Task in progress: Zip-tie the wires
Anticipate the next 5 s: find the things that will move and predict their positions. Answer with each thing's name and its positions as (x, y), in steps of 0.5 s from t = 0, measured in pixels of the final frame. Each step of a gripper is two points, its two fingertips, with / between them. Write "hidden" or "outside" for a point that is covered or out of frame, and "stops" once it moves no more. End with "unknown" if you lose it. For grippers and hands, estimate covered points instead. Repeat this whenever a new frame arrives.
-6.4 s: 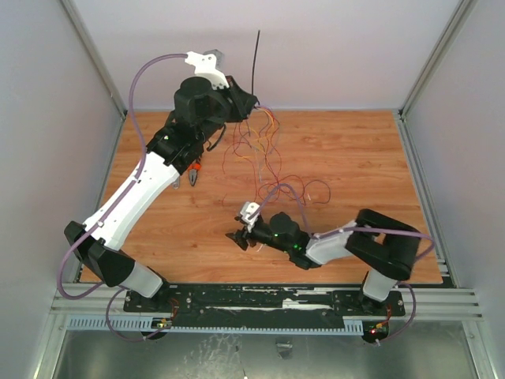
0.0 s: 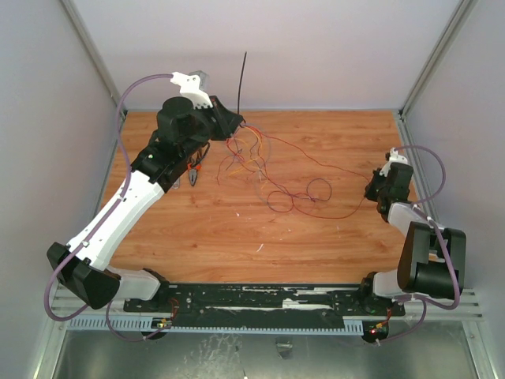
wire bundle with black zip tie: (272, 164) (269, 163) (265, 162) (261, 161) stops
right gripper: (365, 194)/(368, 189) (340, 193)/(343, 186) (314, 191)/(318, 182) (288, 189)/(293, 178) (262, 188)/(268, 175) (257, 187)/(262, 174) (259, 187)/(264, 174) (261, 187)/(266, 175) (263, 187)/(268, 175) (266, 187)/(270, 176) (268, 187)/(272, 176)

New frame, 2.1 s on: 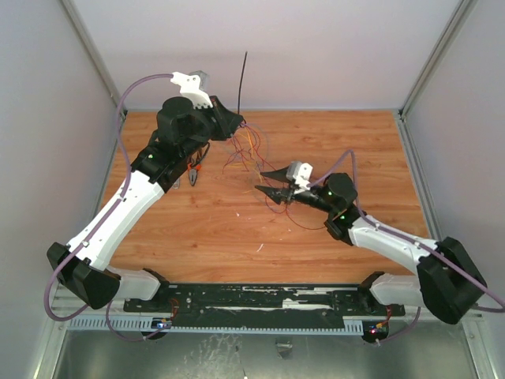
right gripper: (255, 187)/(260, 174) (257, 187)/(262, 174) (260, 187)/(265, 175) (262, 187)/(267, 175) (264, 187)/(269, 175) (266, 187)/(271, 176) (269, 186)/(273, 176) (271, 186)/(275, 177) (273, 186)/(277, 177) (276, 186)/(279, 177) (278, 186)/(281, 178)

